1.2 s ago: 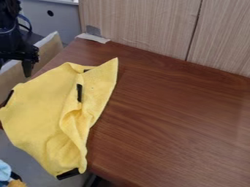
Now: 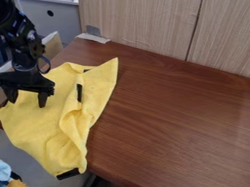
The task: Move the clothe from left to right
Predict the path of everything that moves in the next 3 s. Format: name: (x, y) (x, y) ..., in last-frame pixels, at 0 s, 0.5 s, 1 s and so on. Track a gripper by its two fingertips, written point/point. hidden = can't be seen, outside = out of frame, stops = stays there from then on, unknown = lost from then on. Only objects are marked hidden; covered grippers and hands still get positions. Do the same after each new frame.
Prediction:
yellow cloth: (60, 111) (61, 111) (68, 112) (88, 116) (106, 122) (114, 126) (116, 128)
black gripper: (13, 103)/(42, 108) (20, 104)/(47, 108) (38, 102)/(64, 103) (69, 105)/(94, 108) (90, 112)/(114, 116) (93, 111)/(118, 117) (88, 99)/(116, 104)

